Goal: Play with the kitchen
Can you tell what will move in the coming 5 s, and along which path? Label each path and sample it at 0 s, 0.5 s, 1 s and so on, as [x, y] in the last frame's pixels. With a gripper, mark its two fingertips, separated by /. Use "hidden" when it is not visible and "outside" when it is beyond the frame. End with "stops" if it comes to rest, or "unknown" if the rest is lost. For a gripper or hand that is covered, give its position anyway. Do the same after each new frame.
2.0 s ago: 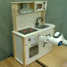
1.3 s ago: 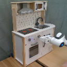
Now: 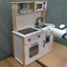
gripper: [41, 28]/[45, 26] [41, 23]/[45, 22] [41, 20]/[45, 18] [40, 18]/[44, 17] [39, 17]/[43, 16] [38, 14]/[42, 13] [37, 12]/[41, 11] [36, 10]/[40, 10] [35, 10]/[39, 9] [34, 9]/[38, 8] [33, 9]/[38, 8]

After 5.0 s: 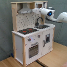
white toy microwave door: [40, 6] [40, 6] [41, 6] [41, 6] [41, 6] [42, 6] stops
gripper: [33, 9]/[38, 8] [34, 8]/[36, 8] [35, 8]/[35, 8] [36, 8]/[36, 8] [37, 8]/[37, 8] [38, 8]/[38, 8] [39, 8]/[39, 8] [37, 8]/[41, 8] [39, 5]/[43, 5] [40, 2]/[44, 2] [40, 0]/[45, 1]

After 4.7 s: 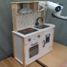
gripper: [40, 2]/[45, 2] outside/[45, 1] outside/[45, 1] [40, 0]/[44, 3] [39, 1]/[44, 4] [38, 2]/[42, 5] [38, 2]/[41, 6] [37, 2]/[40, 7] [37, 3]/[39, 8] [38, 2]/[39, 8] [38, 3]/[39, 9]

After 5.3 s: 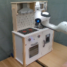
white toy microwave door: [42, 6] [42, 6] [42, 6] [42, 6] [42, 6] [42, 6] [43, 6] [44, 7] [46, 7] [47, 7] [48, 7]
gripper: [38, 3]/[39, 9] [38, 3]/[38, 8] [38, 6]/[38, 6] [37, 6]/[37, 6] [36, 7]/[36, 7] [36, 7]/[36, 7] [39, 7]/[39, 7] [42, 7]/[42, 7] [44, 7]/[44, 7] [46, 8]/[46, 8] [48, 8]/[48, 8]

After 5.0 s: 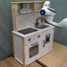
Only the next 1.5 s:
gripper: [48, 8]/[48, 8] [49, 9]/[49, 9] [48, 9]/[48, 9] [48, 6]/[47, 12]

